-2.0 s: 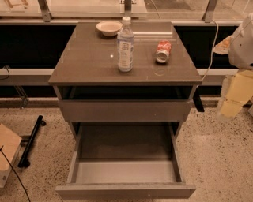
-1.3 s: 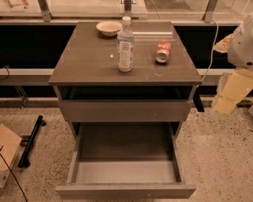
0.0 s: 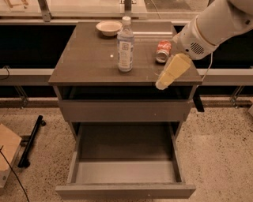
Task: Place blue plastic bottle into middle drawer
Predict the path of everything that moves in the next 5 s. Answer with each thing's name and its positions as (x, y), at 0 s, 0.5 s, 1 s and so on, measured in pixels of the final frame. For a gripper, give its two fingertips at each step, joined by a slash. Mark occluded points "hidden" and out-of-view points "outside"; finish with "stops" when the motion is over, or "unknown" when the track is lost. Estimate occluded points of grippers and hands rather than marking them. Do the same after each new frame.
robot gripper: (159, 86)/(161, 77) (155, 85)/(157, 76) (146, 82)/(148, 72) (133, 78)/(136, 68) (125, 73)/(130, 64) (121, 69)/(126, 60) (117, 64)/(123, 55) (115, 60)/(121, 51) (113, 56)/(119, 47) (112, 53)/(119, 44) (114, 51)/(120, 41)

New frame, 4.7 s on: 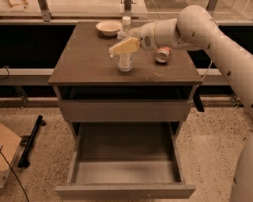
clear plastic water bottle: (125, 46) (126, 47) (126, 49) (135, 62) (144, 76) (151, 93) (150, 110) (148, 123) (147, 128) (146, 130) (144, 137)
robot gripper: (111, 52)/(119, 43) (115, 50)/(121, 41) (119, 49)/(124, 39) (128, 64)/(133, 51) (137, 79)/(142, 64) (143, 97)/(148, 80) (142, 114)/(147, 99) (141, 126)/(146, 112) (140, 130)/(145, 117) (139, 133)/(144, 120) (138, 139)/(142, 127)

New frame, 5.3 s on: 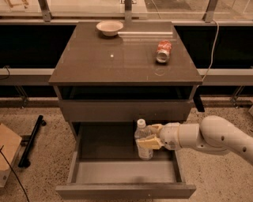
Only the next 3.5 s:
clear plastic water bottle: (144, 140) (144, 145) (144, 148) (146, 152) (148, 154) (150, 157) (150, 160) (149, 160)
robot gripper: (138, 143)/(142, 131) (138, 147)/(142, 136) (139, 150)/(143, 140) (141, 154)/(145, 143) (144, 156)/(149, 146) (145, 158)/(150, 148) (145, 161)/(150, 150) (144, 162)/(149, 151)

